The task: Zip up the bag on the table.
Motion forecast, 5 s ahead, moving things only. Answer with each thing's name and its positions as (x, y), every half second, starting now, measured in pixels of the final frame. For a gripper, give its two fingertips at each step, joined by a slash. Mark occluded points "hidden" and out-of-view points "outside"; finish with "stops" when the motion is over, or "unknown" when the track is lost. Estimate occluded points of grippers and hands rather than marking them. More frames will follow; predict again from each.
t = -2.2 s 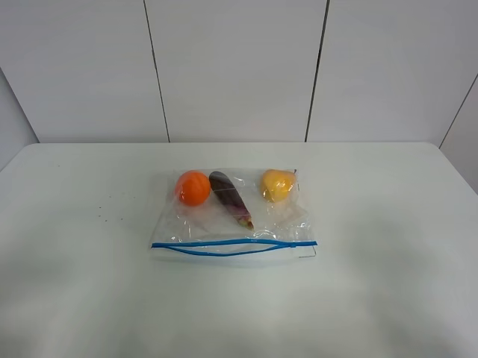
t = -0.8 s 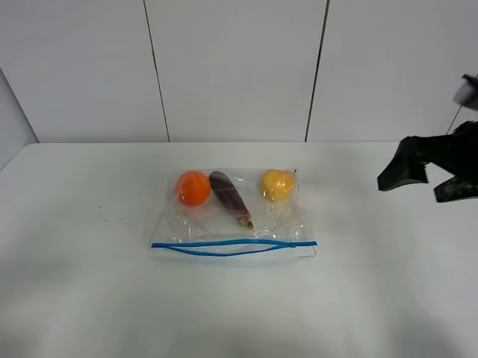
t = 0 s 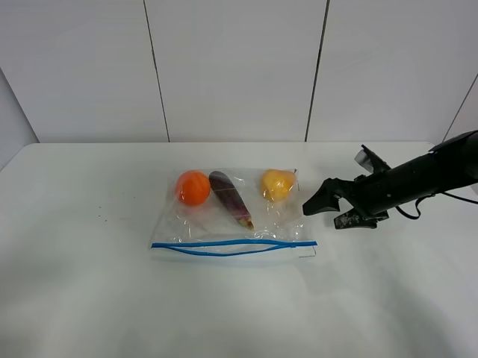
clear zip bag with blue seal: (234, 213) (234, 213) (234, 212) (232, 211) (230, 208) (227, 204) (226, 196) (226, 187) stops
orange: (193, 188) (193, 188) (193, 188) (193, 187) (193, 185) (194, 183) (197, 180) stops
yellow pear: (277, 185) (277, 185) (277, 185) (277, 185) (278, 187) (278, 190) (280, 194) (282, 198) stops
right gripper: (304, 213)/(335, 227) (292, 219)/(318, 233) (285, 226)/(302, 237) (289, 233)/(295, 238) (288, 229)/(290, 233) (282, 220)/(284, 224) (280, 206)/(282, 211) (281, 190)/(282, 196) (281, 193)/(283, 199) stops

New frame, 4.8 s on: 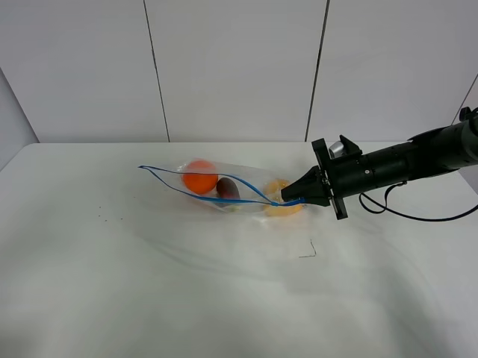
left gripper: outside outside (71, 170)/(57, 133) (105, 169)/(92, 130) (196, 194)/(185, 160) (262, 210)/(252, 180) (282, 216)/(273, 187) (282, 214)/(275, 192) (280, 211)/(276, 197) (278, 207)/(276, 200) (273, 200)/(272, 197)

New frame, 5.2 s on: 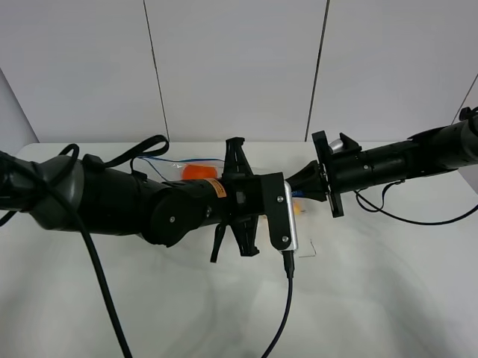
left gripper: (269, 196)/(268, 193) (247, 178)/(246, 175) (222, 164)/(221, 161) (194, 156)/(193, 153) (168, 148)/(167, 145) (157, 147)/(156, 144) (152, 149)/(149, 145) (139, 154)/(135, 144) (121, 161)/(115, 139) (102, 171)/(95, 138) (77, 207)/(80, 169)

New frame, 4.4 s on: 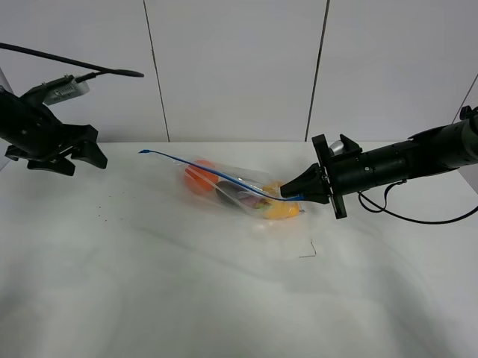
clear zip bag with blue seal: (228, 186) (228, 187) (228, 187) (228, 187) (228, 188) (228, 188) (227, 190) (224, 202) (221, 213) (219, 223) (217, 233)
orange: (202, 177) (201, 177) (201, 177) (201, 177) (201, 177) (201, 177) (201, 178) (198, 182) (196, 186) (193, 189) (190, 193)
purple eggplant: (239, 195) (239, 195) (239, 195) (239, 195) (239, 195) (239, 195) (239, 196) (238, 201) (237, 205) (235, 210) (234, 215)
yellow pear: (280, 201) (280, 201) (280, 201) (280, 201) (280, 201) (280, 201) (280, 201) (279, 205) (277, 208) (275, 211) (273, 213)
left gripper: (105, 167)/(97, 134) (80, 203)/(82, 166) (55, 239)/(67, 197) (29, 275)/(51, 228) outside outside outside outside outside outside outside
right gripper: (281, 192)/(283, 198) (281, 192)/(283, 198) (281, 192)/(283, 198) (281, 192)/(283, 198) (281, 192)/(283, 198) (281, 192)/(283, 198) (283, 192)/(287, 199) (296, 190)/(312, 199) (310, 187)/(336, 200) (353, 201)/(392, 208) (406, 221)/(457, 219)

